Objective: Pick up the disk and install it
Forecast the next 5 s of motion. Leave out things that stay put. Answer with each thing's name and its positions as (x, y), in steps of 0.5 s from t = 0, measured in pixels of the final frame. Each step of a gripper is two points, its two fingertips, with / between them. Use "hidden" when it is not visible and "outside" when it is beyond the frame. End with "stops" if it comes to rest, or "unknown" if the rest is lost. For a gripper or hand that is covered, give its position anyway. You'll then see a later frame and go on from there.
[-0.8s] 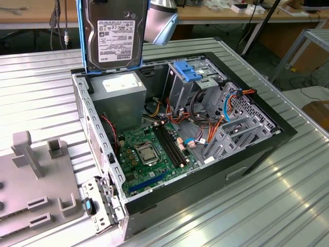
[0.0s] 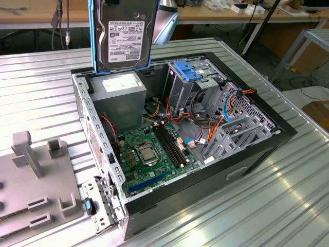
hard disk in blue caddy: (123, 24) (129, 24) (136, 25) (144, 26) (149, 27) (154, 28) (157, 29) (161, 30) (164, 31) (168, 36) (174, 43)
gripper: outside/(113, 4) outside/(119, 4) outside/(124, 5) outside/(137, 5) (136, 1)/(143, 7) (141, 3)/(148, 9) (146, 4)/(152, 10) (150, 5)/(157, 11) (154, 6)/(161, 12) (160, 11)/(167, 18) (164, 18)/(172, 25)

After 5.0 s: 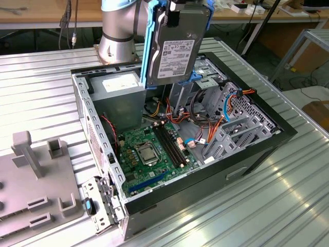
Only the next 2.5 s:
hard disk in blue caddy: (174, 43) (175, 46) (177, 48) (178, 51) (181, 53) (183, 55)
gripper: (164, 18)/(172, 25) (168, 24)/(175, 31) (166, 24)/(173, 32) (168, 27)/(176, 35) (174, 30)/(182, 39) (175, 32)/(183, 41)

